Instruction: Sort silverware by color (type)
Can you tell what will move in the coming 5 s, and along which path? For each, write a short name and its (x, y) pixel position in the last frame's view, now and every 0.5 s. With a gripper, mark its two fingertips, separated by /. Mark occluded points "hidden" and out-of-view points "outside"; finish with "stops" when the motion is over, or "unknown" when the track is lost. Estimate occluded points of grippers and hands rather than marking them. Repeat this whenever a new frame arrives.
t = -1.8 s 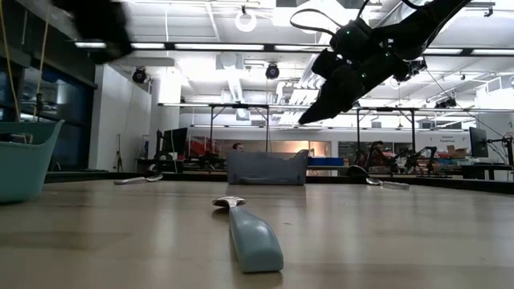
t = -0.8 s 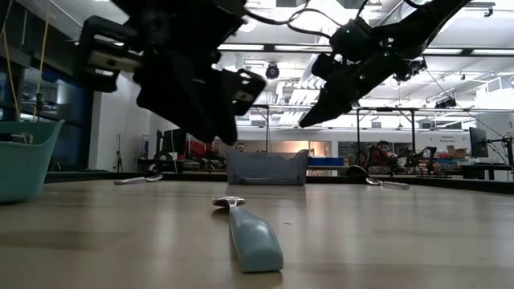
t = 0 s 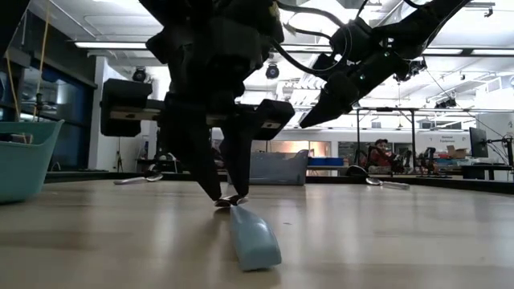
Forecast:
spoon with blue-green handle: (250, 233) (317, 220) (344, 214) (344, 214) (339, 214) (305, 182) (271, 150) (264, 126) (273, 144) (270, 162) (266, 180)
robot's left gripper: (243, 192)/(221, 195) (244, 202)/(232, 205) (259, 159)/(255, 160) (300, 161)/(285, 163) (295, 206)/(281, 213) (277, 208)/(277, 208) (256, 153)/(256, 153) (255, 127)/(255, 127) (266, 144)/(266, 144) (262, 160)/(262, 160) (259, 158)/(260, 159)
robot's right gripper: (301, 126)/(301, 126) (301, 127)/(301, 127) (302, 127)/(302, 127) (301, 126)/(301, 126) (299, 126)/(299, 126) (299, 126)/(299, 126) (306, 118)/(306, 118) (323, 103)/(323, 103) (327, 95)/(327, 95) (327, 95)/(327, 95) (329, 98)/(329, 98)

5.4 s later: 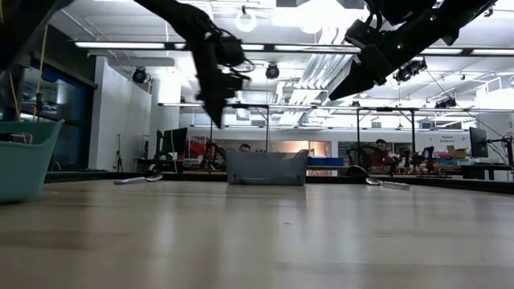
spoon with lavender handle: (138, 180) (138, 180) (138, 180) (137, 180) (136, 179) (134, 179) (150, 164) (184, 139) (209, 102) (213, 87) (216, 89)
robot's left gripper: (221, 130)/(222, 130) (155, 147)/(157, 147) (148, 162)/(154, 162) (134, 174)/(141, 175) (134, 182)/(141, 183) (135, 182)/(136, 182) (140, 157)/(141, 157) (194, 137)/(195, 136) (210, 103)/(211, 102) (214, 84)/(216, 84) (217, 80)/(218, 80)
robot's right gripper: (330, 99)/(330, 99) (330, 99)/(330, 99) (330, 99)/(330, 99) (330, 99)/(330, 99) (330, 99)/(330, 99) (330, 99)/(330, 99) (330, 99)/(330, 99) (295, 83)/(295, 83) (237, 63)/(249, 69) (216, 60)/(231, 65) (216, 60)/(223, 62)

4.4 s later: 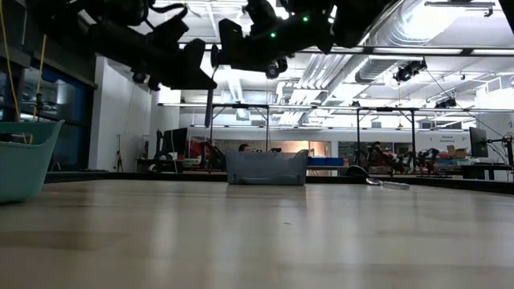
spoon with lavender handle: (212, 87) (216, 89) (230, 88) (261, 83) (280, 79) hidden hidden hidden hidden hidden hidden
robot's left gripper: (213, 87)/(215, 87) (216, 80)/(218, 79) (229, 93)/(231, 93) (225, 99)/(232, 98) (225, 109)/(228, 109) (224, 112)/(226, 112) (225, 111)/(227, 111) (226, 110)/(228, 109) (226, 110)/(228, 109) (225, 114)/(226, 113) (225, 114)/(226, 113)
robot's right gripper: (216, 62)/(231, 66) (215, 59)/(224, 63) (220, 64)/(220, 64) (229, 53)/(229, 53) (294, 45)/(294, 45) outside outside outside outside (343, 121)/(343, 121) (356, 161)/(356, 161)

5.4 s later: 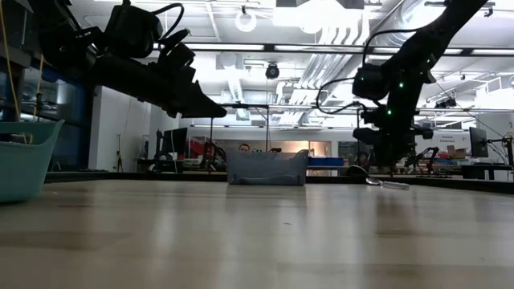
spoon with light gray handle: (388, 184) (389, 184) (364, 151) (338, 118) (313, 85) (316, 44) (316, 33) (316, 33) (316, 35) (272, 25) (121, 48)
robot's left gripper: (225, 114)/(226, 113) (225, 114)/(226, 114) (226, 113)/(227, 112) (230, 109)/(231, 108) (245, 95)/(246, 92) (282, 37)/(280, 23) (303, 12)/outside (312, 8)/outside (312, 4)/(312, 3) (282, 11)/(282, 11) (141, 52)/(141, 51)
robot's right gripper: (380, 168)/(389, 167) (386, 187)/(396, 185) (386, 187)/(387, 187) (345, 157)/(345, 157) (307, 87)/(307, 87) (308, 32)/(308, 32) (310, 25)/(310, 25) (309, 27)/(309, 27) (309, 28)/(309, 28) (308, 31)/(306, 41) (307, 71)/(307, 72)

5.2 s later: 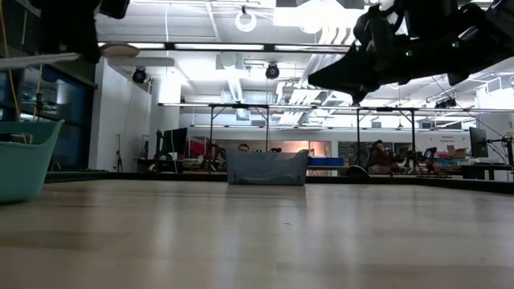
spoon with light gray handle: (60, 57) (10, 81) (8, 128) hidden hidden hidden hidden hidden hidden hidden hidden
robot's left gripper: (98, 60)/(98, 60) outside outside outside outside (107, 85)/(106, 84) (215, 76)/(215, 76) (199, 105)/(199, 105) (178, 90)/(178, 90) (159, 101)/(159, 101) (148, 90)/(148, 90)
robot's right gripper: (307, 79)/(307, 79) (307, 89)/(307, 89) (308, 93)/(308, 93) (308, 93)/(308, 93) (308, 96)/(308, 96) (309, 97)/(309, 97) (308, 91)/(308, 91) (319, 96)/(319, 96) (364, 91)/(364, 91) (378, 81)/(378, 81) (390, 75)/(390, 75)

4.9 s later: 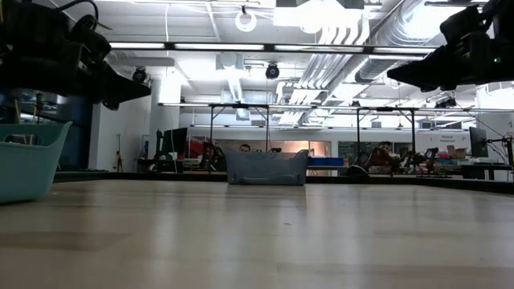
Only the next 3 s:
robot's left gripper: (151, 91)/(151, 91) (140, 77)/(140, 77) (141, 81)/(141, 81) (143, 98)/(143, 98) stops
robot's right gripper: (387, 75)/(387, 75) (394, 75)/(394, 75) (391, 80)/(391, 80) (389, 87)/(389, 87) stops

